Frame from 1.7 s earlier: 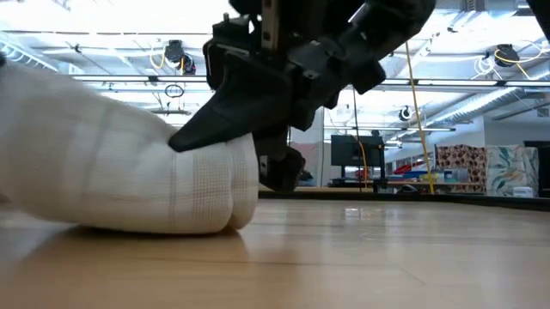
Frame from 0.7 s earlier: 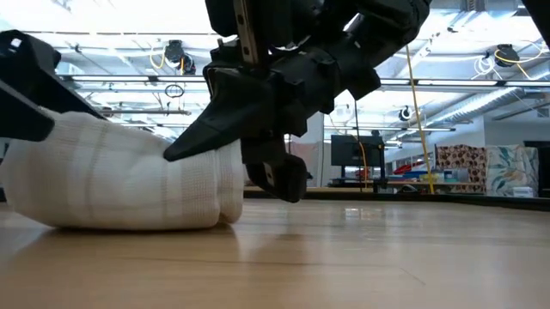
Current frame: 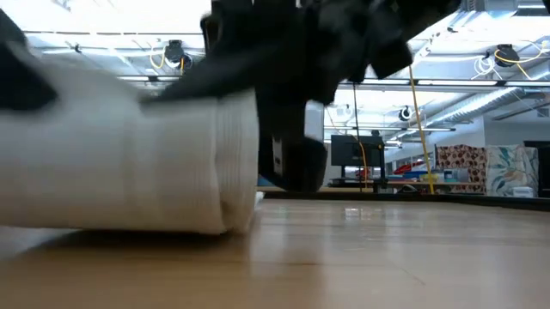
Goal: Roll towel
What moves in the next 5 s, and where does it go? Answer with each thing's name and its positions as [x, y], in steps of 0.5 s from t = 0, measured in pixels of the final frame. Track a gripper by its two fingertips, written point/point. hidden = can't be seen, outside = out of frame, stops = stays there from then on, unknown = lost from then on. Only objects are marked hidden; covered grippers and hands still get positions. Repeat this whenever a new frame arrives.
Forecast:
cream plaid towel: [112, 156] [109, 157] [106, 157] [103, 158] [107, 160] [107, 160] [111, 159] [118, 157] [124, 161] [129, 174] [133, 187]
robot's left gripper: [40, 113]/[30, 106] [6, 116]/outside [85, 63]/[82, 49] [88, 117]/[88, 105] [101, 120]/[102, 109] [93, 118]/[94, 106] [103, 118]/[104, 107] [116, 108]/[117, 97] [130, 113]/[131, 103] [126, 139]/[128, 130] [127, 171]/[133, 152]
robot's right gripper: [159, 129]/[161, 134] outside outside [169, 112]/[170, 52] [169, 162]/[170, 112] [190, 123]/[184, 61] [169, 152]/[173, 105] [173, 148]/[181, 95] [165, 166]/[178, 125] [167, 198]/[171, 159] [188, 224]/[186, 203]

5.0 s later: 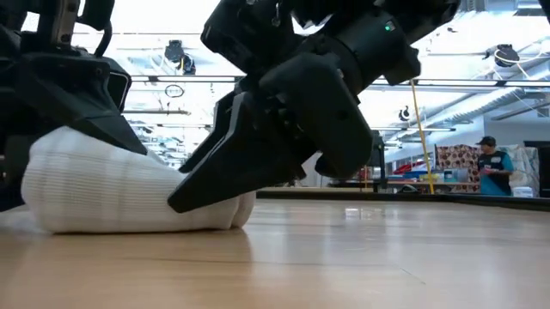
cream plaid towel: [133, 187] [142, 185] [148, 184] [151, 189] [155, 199] [148, 201] [106, 181] [125, 146] [137, 149] [165, 162] [169, 169]
robot's left gripper: [127, 171]/[133, 152] [45, 106]/outside outside [153, 142]/[58, 200] [151, 198]/[98, 251] [116, 242]/[102, 255] [69, 193]/[46, 194] [108, 137]/[98, 120] [102, 83]/[90, 50] [85, 146]/[72, 109] [100, 164]/[91, 133]
robot's right gripper: [188, 224]/[186, 203] [218, 250]/[212, 239] [224, 254]/[223, 252] [222, 251]/[225, 254] [221, 250]/[225, 255] [236, 171]/[232, 183] [317, 91]/[279, 70] [231, 165]/[233, 124] [244, 164]/[229, 137] [386, 125]/[290, 70] [259, 97]/[234, 118]

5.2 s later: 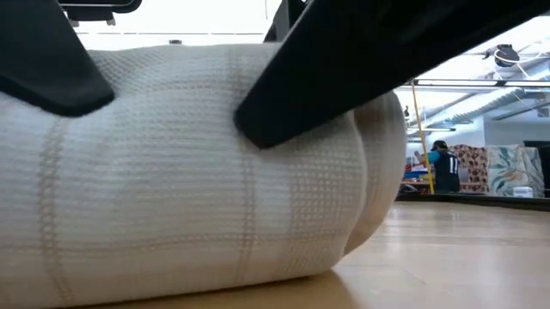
cream plaid towel: [168, 172] [161, 168] [133, 177] [111, 187] [107, 192] [127, 195] [161, 196] [177, 194] [189, 191] [180, 194] [172, 177]
robot's left gripper: [103, 168]/[90, 132] [37, 109]/outside outside [43, 82]/outside [101, 167]/outside [94, 232]/outside [131, 255]/[89, 279] [159, 254]/[141, 256] [169, 258]/[170, 245] [166, 230]/[158, 219] [123, 46]/outside
robot's right gripper: [252, 134]/[233, 148] [246, 135]/[242, 146] [220, 170]/[223, 183] [179, 209]/[185, 220] [174, 205]/[181, 217] [166, 174]/[183, 211] [324, 81]/[294, 118] [337, 149]/[294, 110] [321, 224]/[273, 135] [284, 240]/[261, 207] [268, 259]/[259, 251]

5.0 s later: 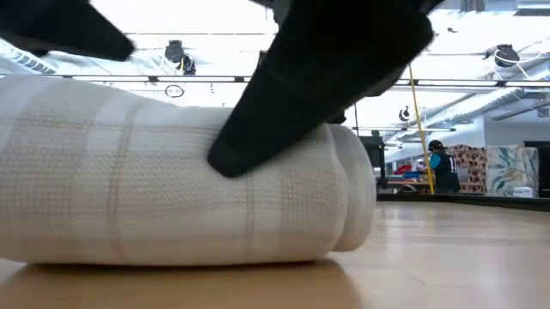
cream plaid towel: [172, 177] [167, 178] [164, 183] [187, 184] [215, 184] [227, 186] [222, 185] [193, 177] [192, 178] [193, 179] [197, 178]
robot's left gripper: [123, 46]/outside [93, 76]/outside [128, 131]/[28, 162] [118, 188]/[81, 205] [147, 212]/[125, 225] [158, 223]/[146, 228] [141, 196]/[124, 199] [87, 27]/outside [128, 106]/[69, 128] [170, 160]/[140, 189] [175, 150]/[120, 178]
robot's right gripper: [268, 259]/[259, 251] [249, 232]/[251, 246] [234, 211]/[241, 236] [226, 138]/[225, 174] [405, 138]/[327, 111] [333, 203]/[288, 138] [302, 218]/[281, 202] [274, 206]/[269, 217] [258, 189]/[260, 210] [259, 181]/[259, 206] [253, 176]/[253, 203]

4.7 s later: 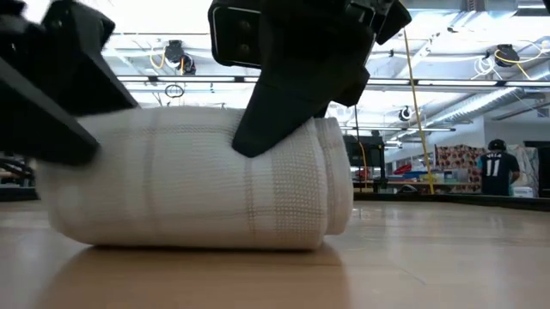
cream plaid towel: [194, 179] [200, 177] [205, 175] [211, 173] [198, 173] [185, 173] [177, 172] [171, 172] [169, 172] [175, 175] [190, 179]
robot's left gripper: [154, 132]/[98, 156] [177, 168]/[134, 193] [175, 202]/[163, 208] [150, 207]/[139, 200] [131, 220]/[116, 214] [121, 228]/[96, 228] [130, 222]/[106, 221] [128, 73]/[51, 17] [120, 89]/[47, 110] [157, 127]/[107, 168] [164, 185]/[122, 219]
robot's right gripper: [257, 179]/[257, 205] [255, 178]/[255, 204] [290, 135]/[279, 158] [362, 152]/[318, 113] [326, 160]/[284, 97] [265, 152]/[242, 105] [242, 181]/[236, 173] [224, 179]/[228, 194] [219, 172]/[229, 194] [224, 171]/[233, 195] [227, 171]/[236, 196]

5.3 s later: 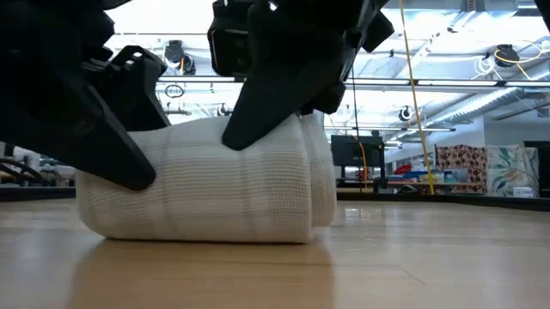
cream plaid towel: [206, 181] [225, 178] [258, 180] [259, 181] [234, 177] [211, 172] [198, 173] [206, 174] [215, 169] stops
robot's left gripper: [165, 204]/[126, 235] [179, 203]/[148, 215] [200, 216]/[182, 203] [206, 215]/[193, 196] [199, 152]/[184, 129] [160, 71]/[138, 54] [156, 115]/[128, 132] [146, 161]/[113, 189] [127, 190]/[107, 208] [79, 168]/[58, 178] [168, 83]/[145, 79]
robot's right gripper: [231, 154]/[239, 195] [318, 74]/[282, 98] [311, 139]/[301, 115] [300, 178]/[300, 145] [279, 191]/[282, 175] [266, 199]/[273, 195] [253, 188]/[265, 203] [249, 152]/[255, 176] [269, 124]/[263, 136] [276, 146]/[275, 154] [275, 144]/[275, 154]

